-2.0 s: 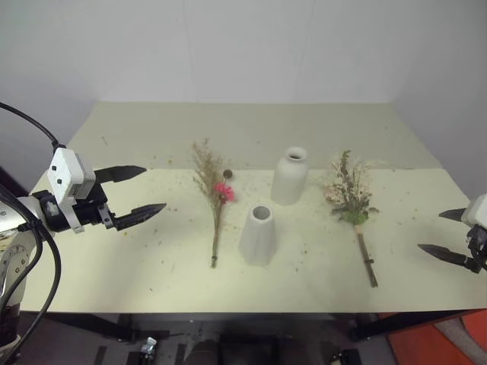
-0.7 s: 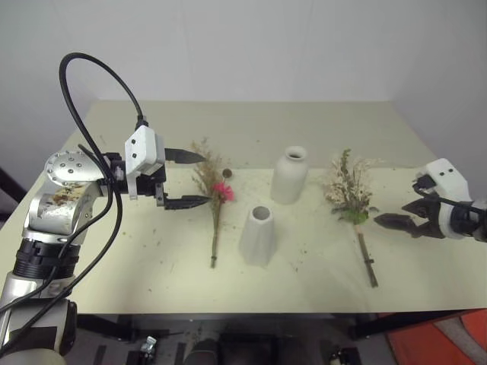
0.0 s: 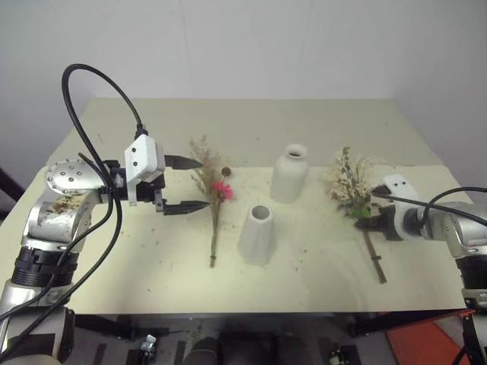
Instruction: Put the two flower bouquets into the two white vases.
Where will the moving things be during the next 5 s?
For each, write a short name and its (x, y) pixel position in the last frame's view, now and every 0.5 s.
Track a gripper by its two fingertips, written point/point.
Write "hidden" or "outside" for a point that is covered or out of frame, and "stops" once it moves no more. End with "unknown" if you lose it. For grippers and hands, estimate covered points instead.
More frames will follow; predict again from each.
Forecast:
pale rose and cream bouquet: (356, 202) (390, 142) (420, 26) (363, 35) (329, 46) (317, 63) (310, 76) (306, 91) stops
left gripper: (203, 165)/(210, 203) (199, 163)/(208, 201) (196, 163)/(208, 200) (195, 163)/(207, 200) (189, 168)/(203, 204) (186, 163)/(202, 199) (187, 163)/(202, 199) (187, 163)/(202, 199) (167, 170)/(193, 198) (205, 218)/(213, 225) (226, 228)/(233, 231)
right gripper: (364, 221)/(355, 224) (398, 175)/(394, 177) (401, 52)/(396, 52) (345, 66)/(340, 68) (311, 84)/(306, 87) (299, 113)/(294, 117) (297, 124)/(287, 132) (302, 135)/(282, 150) (333, 157)/(311, 180) (340, 162)/(327, 200) (345, 168)/(331, 206)

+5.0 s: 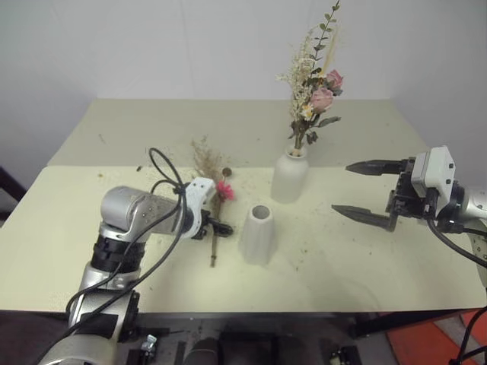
bright pink daisy bouquet: (212, 194) (221, 192) (164, 71) (142, 32) (200, 36) (236, 67) (250, 85) (259, 113) (263, 132) (257, 156) (258, 157)
left gripper: (226, 228)/(233, 231) (223, 227)/(225, 230) (186, 136)/(188, 139) (187, 93)/(190, 96) (237, 111)/(240, 115) (261, 144)/(263, 148) (270, 165)/(272, 170) (271, 192)/(272, 196) (272, 199)/(273, 205) (260, 192)/(262, 212) (196, 182)/(204, 210)
right gripper: (345, 168)/(331, 206) (353, 168)/(336, 204) (386, 169)/(367, 206) (403, 197)/(387, 237) (404, 211)/(390, 252) (400, 217)/(385, 259) (401, 217)/(384, 258) (402, 215)/(384, 257) (400, 216)/(383, 257) (405, 217)/(387, 258) (424, 212)/(405, 252)

